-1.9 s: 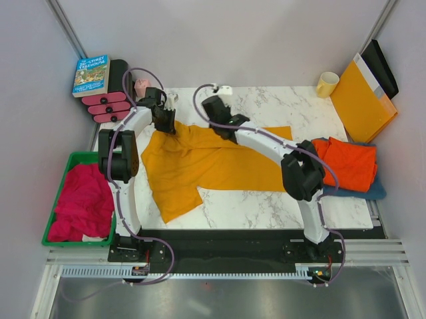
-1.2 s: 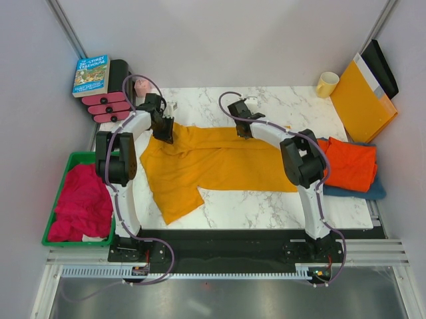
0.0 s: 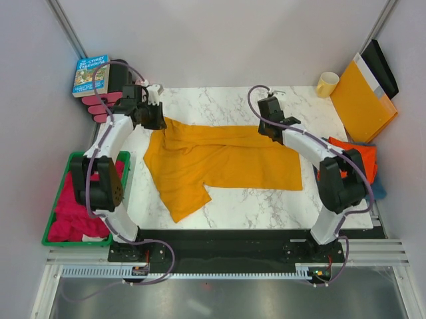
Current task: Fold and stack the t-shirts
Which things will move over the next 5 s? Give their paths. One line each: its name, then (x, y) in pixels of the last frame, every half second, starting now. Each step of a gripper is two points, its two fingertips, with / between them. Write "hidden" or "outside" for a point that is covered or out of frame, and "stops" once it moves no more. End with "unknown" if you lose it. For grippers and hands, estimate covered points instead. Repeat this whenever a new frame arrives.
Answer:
robot's left gripper: (164, 127)/(166, 127) (160, 163)/(162, 164) (159, 165)/(162, 166) (146, 162)/(159, 164) (148, 154)/(167, 158) (142, 151)/(162, 154) (142, 151)/(162, 154) (150, 140)/(171, 141) (168, 191)/(187, 185) (166, 214)/(176, 209) (167, 212)/(175, 207)
robot's right gripper: (265, 129)/(267, 130) (252, 163)/(255, 163) (267, 175)/(271, 176) (250, 164)/(259, 163) (254, 158)/(267, 158) (255, 167)/(276, 167) (236, 169)/(258, 164) (234, 170)/(256, 162) (239, 167)/(261, 160) (241, 171)/(263, 165) (244, 174)/(267, 168)

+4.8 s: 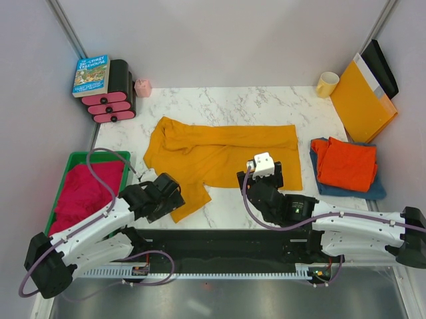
mustard yellow t-shirt: (216, 162) (216, 162) (216, 162) (216, 162) (217, 161) (217, 160) (218, 159) (218, 160) (220, 160) (221, 158) (224, 158)
robot's left gripper: (161, 214)/(181, 203) (170, 217)/(176, 214) (174, 219)/(181, 215) (180, 217)/(180, 217) (182, 210)/(182, 210) (187, 200)/(187, 200) (188, 198)/(188, 198) (188, 198)/(188, 198) (187, 196)/(187, 196) (179, 191)/(179, 191) (166, 182)/(166, 182)
robot's right gripper: (243, 174)/(266, 168) (244, 175)/(266, 169) (244, 176)/(266, 169) (244, 175)/(267, 168) (272, 162)/(289, 163) (287, 168)/(290, 170) (295, 185)/(302, 188) (298, 189)/(304, 192) (301, 190)/(301, 190) (304, 181)/(304, 181) (308, 178)/(308, 178)

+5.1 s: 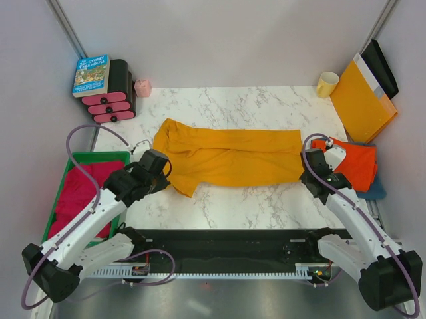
mustard yellow t-shirt: (224, 158) (224, 158) (224, 153) (223, 148) (223, 147) (223, 147) (223, 147) (223, 147) (223, 148) (224, 154) (224, 155)
robot's left gripper: (164, 181)/(164, 181) (160, 180)/(160, 180) (162, 148)/(162, 148) (166, 130)/(166, 130) (173, 121)/(173, 121) (177, 123)/(177, 123) (167, 115)/(187, 110) (175, 152)/(192, 148) (174, 166)/(189, 163) (167, 178)/(183, 175) (172, 178)/(185, 174)
robot's right gripper: (309, 178)/(309, 178) (310, 178)/(310, 178) (309, 162)/(309, 162) (307, 151)/(307, 151) (305, 145)/(305, 145) (302, 144)/(302, 144) (287, 128)/(298, 133) (285, 152)/(285, 152) (281, 160)/(281, 160) (282, 174)/(282, 174) (278, 126)/(278, 126)

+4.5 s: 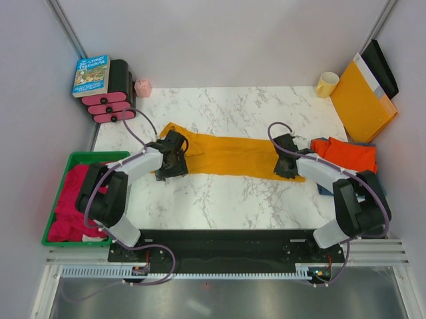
mustard yellow t-shirt: (224, 155) (224, 155) (224, 155) (229, 167) (230, 170) (224, 167) (223, 163) (223, 163) (224, 160) (226, 152) (226, 152)
robot's left gripper: (166, 179)/(182, 175) (173, 181)/(185, 177) (177, 196)/(189, 194) (185, 179)/(195, 175) (195, 152)/(203, 150) (212, 136)/(220, 133) (193, 128)/(203, 125) (176, 185)/(186, 184) (180, 192)/(190, 190) (179, 194)/(190, 192) (198, 181)/(206, 180)
robot's right gripper: (282, 174)/(282, 174) (278, 127)/(278, 127) (276, 137)/(276, 137) (275, 165)/(275, 165) (264, 192)/(264, 192) (240, 204)/(240, 204) (255, 144)/(255, 144) (249, 129)/(249, 129) (246, 129)/(246, 129) (244, 121)/(245, 121) (217, 131)/(217, 131)

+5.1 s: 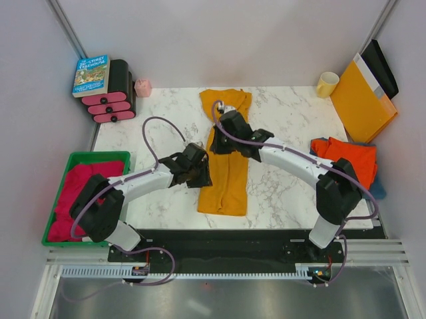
robot's left gripper: (203, 185)/(211, 184) (203, 196)/(211, 196) (204, 190)/(212, 190) (202, 192)/(210, 191) (201, 200)/(209, 199) (203, 201)/(210, 201) (204, 201)/(211, 201) (205, 201)/(212, 200) stops
robot's right gripper: (212, 149)/(212, 149) (225, 186)/(225, 186) (220, 165)/(223, 165) (220, 111)/(223, 111) (220, 107)/(225, 107) (223, 109)/(231, 109) (219, 108)/(227, 108) (224, 111)/(225, 111) (230, 109)/(230, 109) (241, 111)/(241, 111) (241, 115)/(249, 116)

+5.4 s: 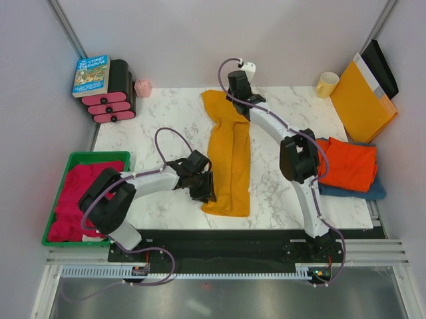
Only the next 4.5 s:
robot's left gripper: (208, 201)/(215, 200) (210, 201)/(217, 200) (205, 194)/(215, 193) (196, 196)/(207, 195) (188, 203)/(202, 202) (189, 204)/(202, 202) (190, 203)/(203, 201) (195, 200)/(207, 199) (198, 206)/(206, 206) (203, 211)/(203, 211)
robot's right gripper: (234, 92)/(234, 92) (243, 112)/(243, 112) (233, 96)/(246, 101) (238, 147)/(238, 147) (246, 193)/(256, 193) (245, 207)/(255, 207) (245, 214)/(254, 214) (245, 214)/(254, 214) (245, 214)/(255, 215) (246, 215)/(250, 215)

